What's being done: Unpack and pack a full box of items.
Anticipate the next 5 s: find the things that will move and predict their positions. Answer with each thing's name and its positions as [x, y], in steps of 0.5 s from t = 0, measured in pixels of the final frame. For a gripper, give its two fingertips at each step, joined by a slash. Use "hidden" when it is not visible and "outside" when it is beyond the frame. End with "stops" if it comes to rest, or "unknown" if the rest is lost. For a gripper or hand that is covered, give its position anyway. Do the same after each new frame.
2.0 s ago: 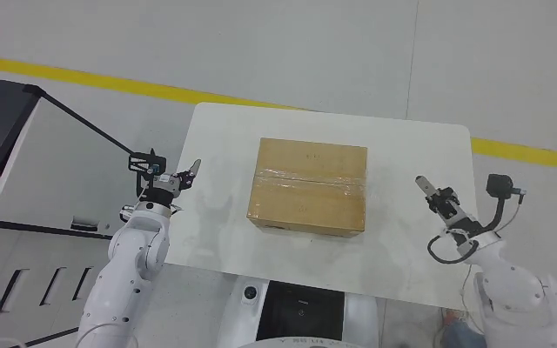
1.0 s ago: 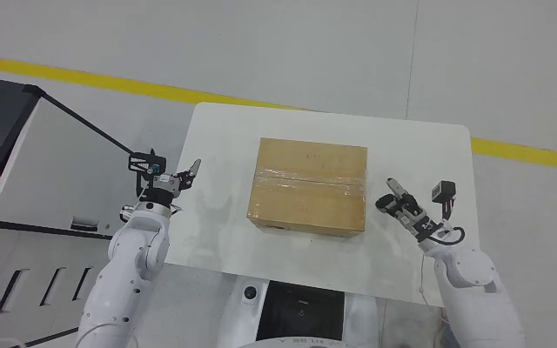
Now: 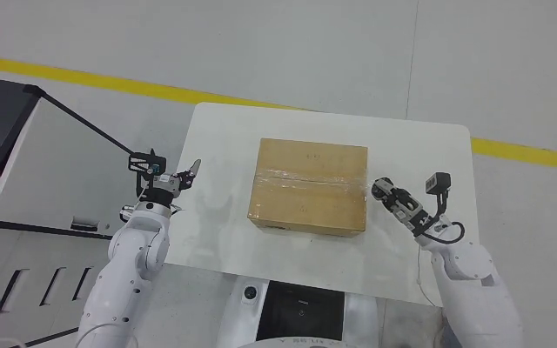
clear packing tape strip: [313, 181] [301, 175] [290, 168] [278, 162] [268, 148] [248, 146] [225, 147] [223, 151] [235, 156] [243, 159] [243, 159]
robot's left gripper: [150, 151]/[204, 162] [150, 151]/[204, 162] [150, 151]/[204, 162] [150, 151]/[204, 162] [150, 151]/[204, 162] [150, 151]/[204, 162] [150, 151]/[204, 162] [150, 151]/[204, 162] [150, 151]/[204, 162] [150, 151]/[204, 162] [133, 157]/[191, 172]
robot's right gripper: [375, 179]/[375, 179] [350, 168]/[350, 168] [339, 155]/[338, 155] [296, 135]/[296, 135] [273, 115]/[273, 116] [229, 114]/[229, 114] [188, 102]/[188, 102] [176, 93]/[177, 94] [205, 64]/[205, 64] [251, 77]/[247, 82] [285, 81]/[261, 97]

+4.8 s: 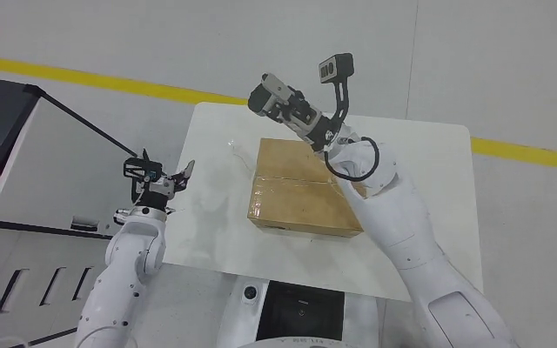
robot's left gripper: [142, 150]/[198, 162] [153, 165]/[206, 186] [171, 161]/[225, 184] [200, 165]/[251, 189] [209, 165]/[254, 187] [224, 161]/[257, 176] [240, 169]/[240, 169] [235, 173]/[243, 177] [212, 175]/[253, 198] [188, 155]/[239, 175] [188, 155]/[239, 175]
robot's right gripper: [267, 77]/[251, 91] [304, 85]/[277, 101] [363, 95]/[328, 106] [416, 117]/[375, 126] [416, 117]/[375, 126] [416, 117]/[375, 126] [416, 117]/[375, 126] [416, 117]/[375, 126] [456, 123]/[414, 132] [424, 151]/[391, 163] [424, 151]/[391, 163]

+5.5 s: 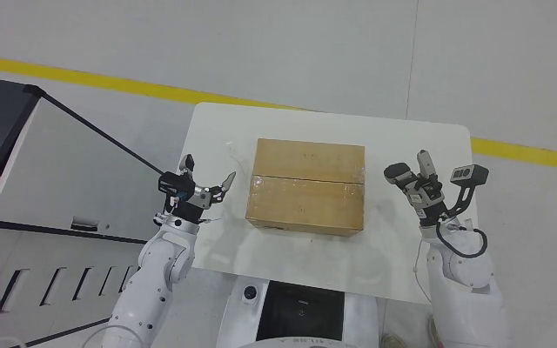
brown cardboard box: [306, 186] [306, 186] [306, 186] [306, 186] [306, 186] [306, 186] [306, 186] [306, 186] [306, 186] [307, 181] [308, 173]
robot's right gripper: [424, 151]/[391, 163] [424, 151]/[391, 163] [424, 151]/[391, 163] [424, 151]/[391, 163] [417, 153]/[384, 165] [412, 160]/[381, 173] [399, 163]/[373, 178] [393, 158]/[369, 174] [399, 147]/[370, 162] [399, 119]/[365, 136] [378, 101]/[354, 122]

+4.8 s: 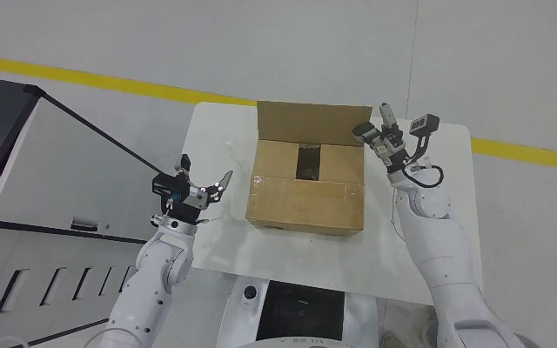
brown cardboard box: [308, 172] [308, 175] [305, 183] [306, 173] [306, 173] [306, 173] [306, 173] [306, 173] [304, 183] stops
robot's right gripper: [386, 104]/[358, 123] [376, 102]/[354, 125] [377, 110]/[355, 133] [422, 95]/[380, 109] [421, 173]/[381, 175] [392, 177]/[366, 183] [408, 178]/[367, 180] [417, 214]/[362, 214] [393, 248]/[347, 250] [369, 252]/[343, 258] [361, 243]/[338, 251]

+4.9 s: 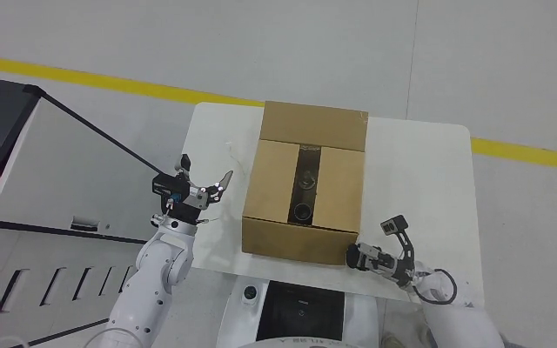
robot's left gripper: [183, 154]/[236, 174] [183, 154]/[236, 174] [183, 154]/[236, 174] [182, 152]/[235, 171] [260, 152]/[301, 202] [288, 159]/[327, 207] [278, 145]/[321, 191] [278, 155]/[319, 202] [296, 183]/[320, 205] [305, 178]/[330, 184] [319, 184]/[351, 181]
robot's right gripper: [360, 245]/[339, 253] [414, 225]/[359, 232] [469, 175]/[407, 177] [469, 176]/[407, 177] [469, 176]/[407, 177] [469, 176]/[407, 177] [469, 176]/[407, 177] [469, 176]/[407, 177] [469, 176]/[407, 177] [469, 175]/[407, 177] [480, 177]/[422, 181]

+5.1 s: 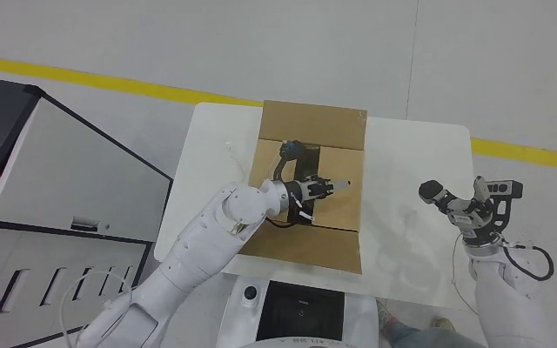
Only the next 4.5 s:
robot's left gripper: [319, 184]/[351, 182] [312, 181]/[345, 178] [319, 185]/[351, 180] [333, 181]/[360, 171] [335, 182]/[362, 171] [362, 253]/[395, 270] [362, 251]/[393, 266] [362, 251]/[393, 266] [346, 222]/[374, 230] [338, 205]/[364, 208]
robot's right gripper: [483, 177]/[424, 182] [484, 178]/[424, 183] [480, 180]/[422, 185] [479, 179]/[421, 184] [479, 178]/[421, 183] [500, 171]/[434, 176] stops

